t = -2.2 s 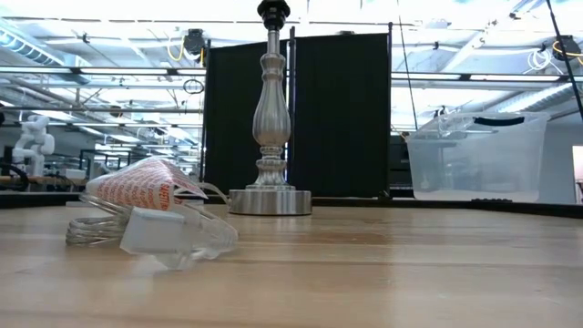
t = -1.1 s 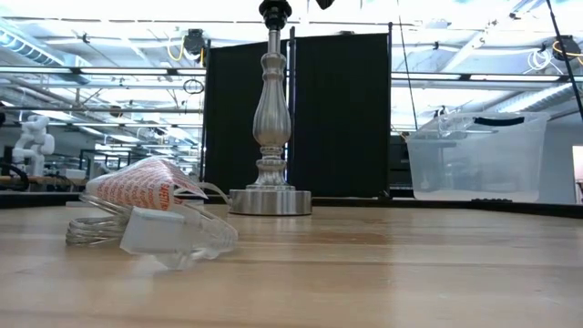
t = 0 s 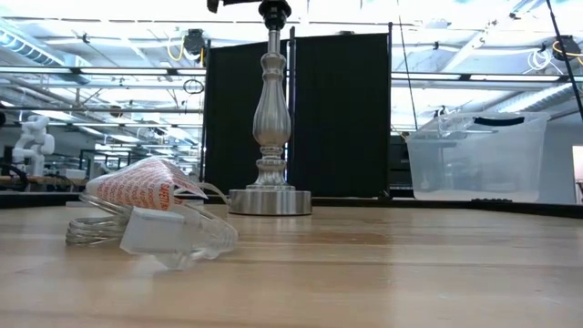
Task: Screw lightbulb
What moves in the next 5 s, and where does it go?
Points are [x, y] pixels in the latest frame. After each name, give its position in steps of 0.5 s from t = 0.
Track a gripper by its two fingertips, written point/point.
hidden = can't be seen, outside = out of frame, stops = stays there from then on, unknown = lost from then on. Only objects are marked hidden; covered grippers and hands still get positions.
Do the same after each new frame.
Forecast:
left gripper: [278, 0]/[272, 2] outside outside outside [285, 8]/[278, 13] outside outside [246, 0]/[242, 2] [250, 49]/[242, 55] [260, 37]/[253, 45] [277, 42]/[269, 49]

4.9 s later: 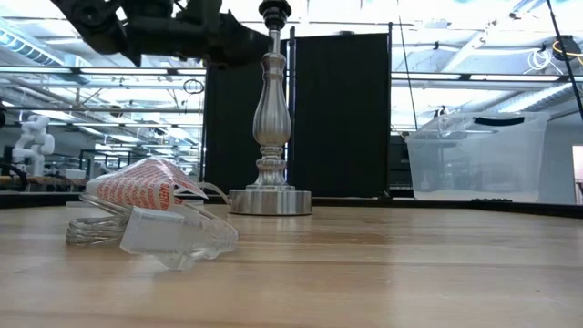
left gripper: [273, 41]/[265, 49] [291, 44]/[282, 48] [291, 43]/[283, 48] [291, 45]/[282, 48] [290, 45]/[282, 48] [290, 45]/[281, 48] [290, 45]/[281, 48] [290, 44]/[281, 47] [291, 41]/[283, 45] [291, 39]/[284, 43] [293, 36]/[288, 42]

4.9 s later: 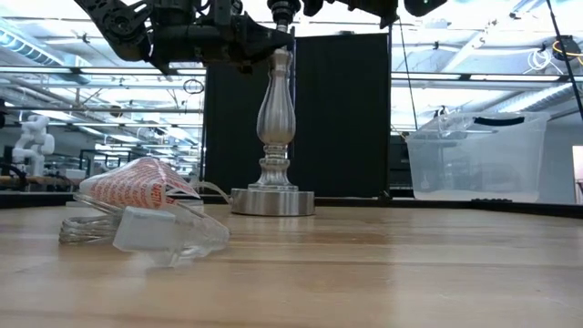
silver table lamp: [277, 114] [278, 112] [299, 111] [312, 110] [320, 110] [322, 111] [327, 112] [324, 115] stops
clear power cord with plug and tag: [147, 212] [139, 212] [128, 214] [114, 218] [105, 220] stops
left gripper: [293, 37]/[286, 42] [291, 30]/[294, 40] [308, 28]/[302, 36] [317, 28]/[310, 35] [323, 28]/[316, 34] [327, 32]/[319, 38] [334, 34]/[325, 40] [330, 38]/[322, 43] stops

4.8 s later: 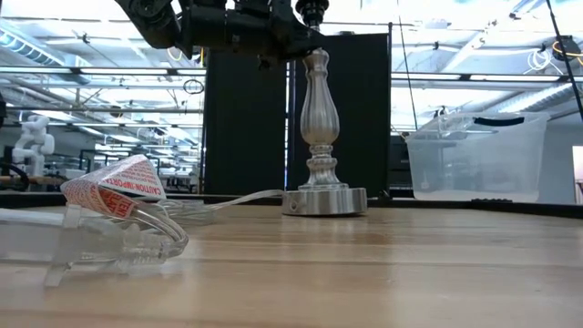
silver table lamp: [320, 115] [326, 112] [334, 110] [340, 108] [339, 109] [338, 110] stops
clear power cord with plug and tag: [106, 221] [111, 222] [116, 221] stops
left gripper: [325, 38]/[317, 44] [330, 35]/[322, 40] [332, 29]/[324, 36] [340, 26]/[332, 33] [338, 26]/[330, 33] [336, 28]/[329, 35] [334, 34]/[326, 39] [332, 38]/[323, 43] stops

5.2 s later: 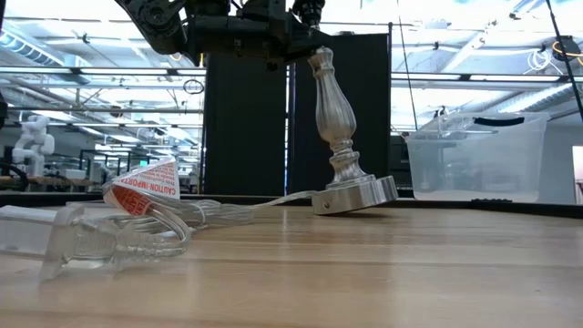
clear power cord with plug and tag: [118, 221] [118, 221] [118, 221] [118, 221] [118, 221] [118, 221] [118, 221] [118, 221] [118, 221] [119, 221] [135, 221]

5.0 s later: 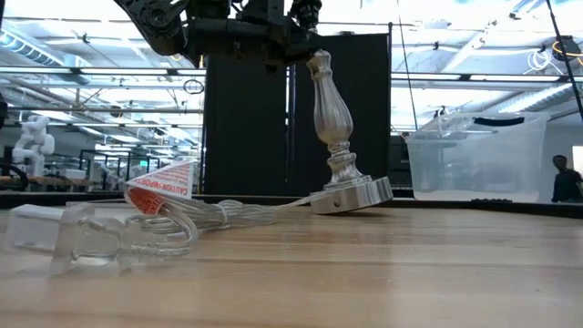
clear power cord with plug and tag: [135, 221] [150, 220] [155, 220] [121, 223] [97, 223] [92, 221] [94, 221] [94, 221] [94, 221] [100, 222] [117, 223]
left gripper: [328, 41]/[320, 46] [328, 40]/[320, 45] [331, 38]/[323, 44] [334, 27]/[330, 35] [335, 21]/[330, 30] [335, 24]/[328, 32] [334, 26]/[328, 33] stops

